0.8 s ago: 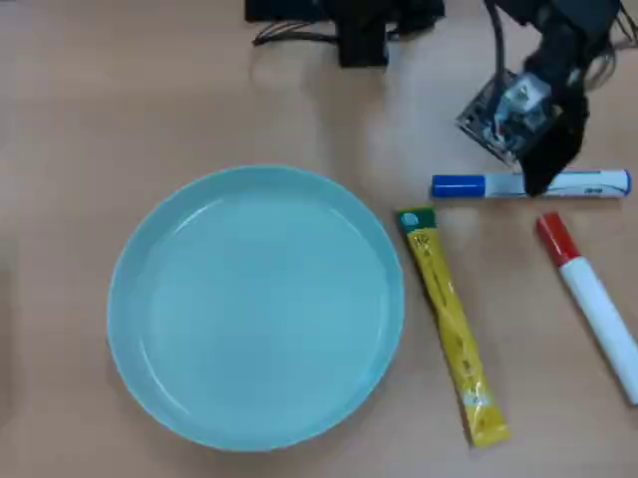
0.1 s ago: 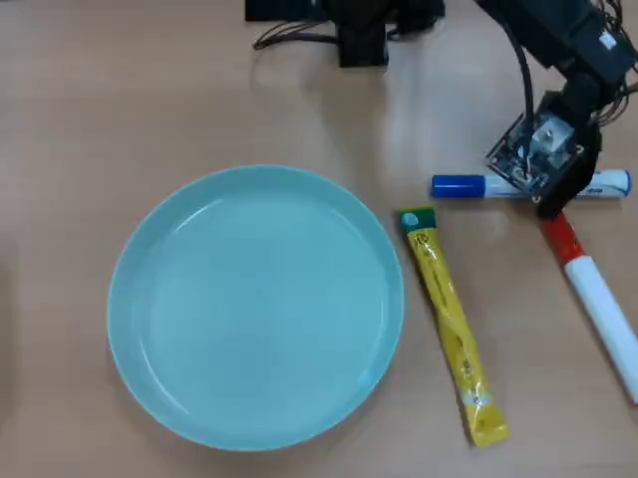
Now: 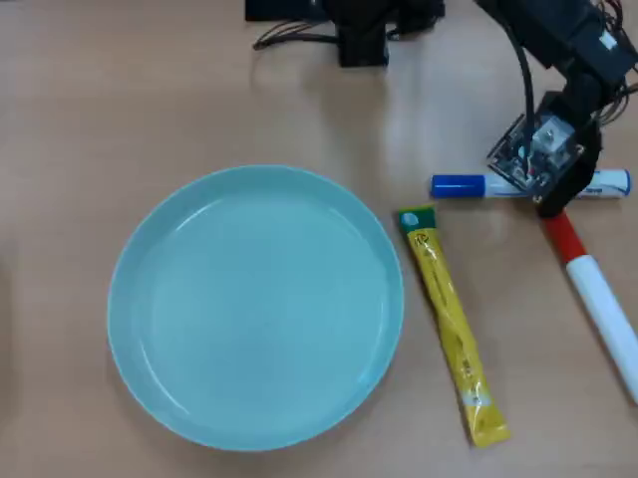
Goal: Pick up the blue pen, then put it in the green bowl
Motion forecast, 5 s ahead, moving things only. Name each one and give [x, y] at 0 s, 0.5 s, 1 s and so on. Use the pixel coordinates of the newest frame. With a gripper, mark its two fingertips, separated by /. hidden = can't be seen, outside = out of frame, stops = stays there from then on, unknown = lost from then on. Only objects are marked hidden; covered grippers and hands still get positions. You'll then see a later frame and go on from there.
white marker with blue cap: [531, 184] [530, 180] [536, 164] [534, 135] [526, 110] [494, 98] [435, 102] [375, 115] [326, 143] [303, 180] [299, 208]
gripper: [547, 215]/[548, 171] [543, 198]/[544, 178] [537, 183]/[538, 179] [537, 160]/[537, 156] [541, 133]/[539, 129] [508, 127]/[507, 123] [435, 134]/[435, 131] [387, 165]/[387, 163] [326, 192]/[328, 190] [313, 232]/[315, 229] [308, 247]/[310, 244]

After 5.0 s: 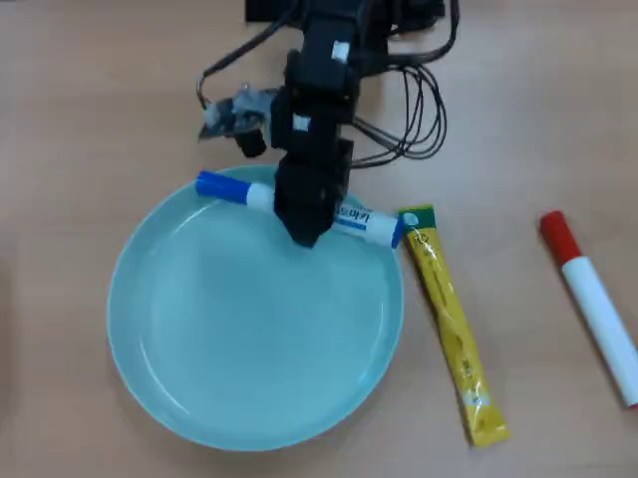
white marker with blue cap: [299, 208] [301, 222] [293, 249] [288, 266] stops
gripper: [308, 247]/[310, 244] [311, 256]/[313, 253] [308, 267]/[309, 264] [291, 281]/[300, 267] [286, 287]/[300, 266] [288, 284]/[315, 233] [336, 258]/[353, 209] [356, 219]/[373, 172] [360, 186]/[375, 142] [363, 167]/[372, 124] [367, 166]/[370, 127]

